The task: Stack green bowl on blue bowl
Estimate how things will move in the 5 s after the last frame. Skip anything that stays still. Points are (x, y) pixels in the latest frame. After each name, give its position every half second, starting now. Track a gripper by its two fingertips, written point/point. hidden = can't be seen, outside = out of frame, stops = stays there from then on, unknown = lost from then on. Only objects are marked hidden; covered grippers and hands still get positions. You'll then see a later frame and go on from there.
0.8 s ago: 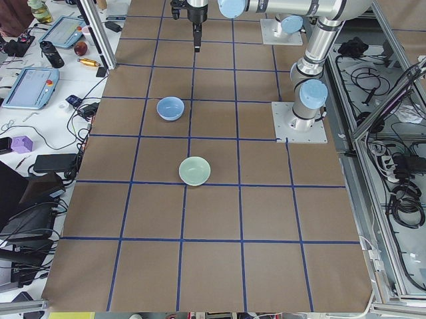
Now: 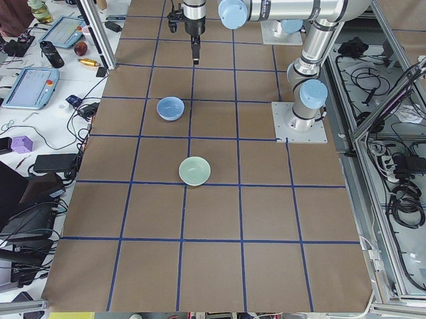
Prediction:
green bowl: (194, 171) (194, 171) (194, 171) (194, 171) (194, 171) (194, 170) (194, 168) (185, 144) (173, 107) (168, 96) (167, 96)
robot gripper: (196, 64)/(196, 60) (196, 93)/(196, 87) (193, 131)/(193, 124) (190, 160)/(191, 152) (189, 180)/(191, 170) (188, 192)/(190, 181) (187, 188)/(189, 179) (180, 161)/(181, 154) (168, 122)/(170, 117) (165, 109)/(166, 105) (165, 108)/(165, 104)

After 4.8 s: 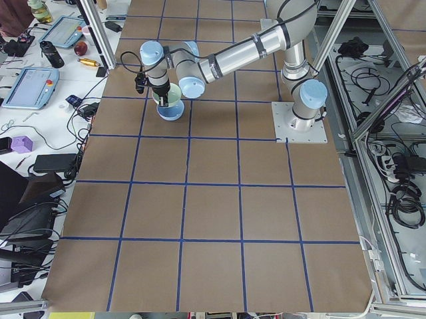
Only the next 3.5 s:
green bowl: (167, 95) (168, 99) (169, 103) (170, 105) stops
robot gripper: (164, 106)/(165, 103) (165, 110)/(166, 106) (167, 113)/(167, 110) (168, 110)/(169, 106) (171, 99)/(171, 95) (174, 88)/(174, 84) (192, 62)/(192, 58) (200, 51)/(200, 47)

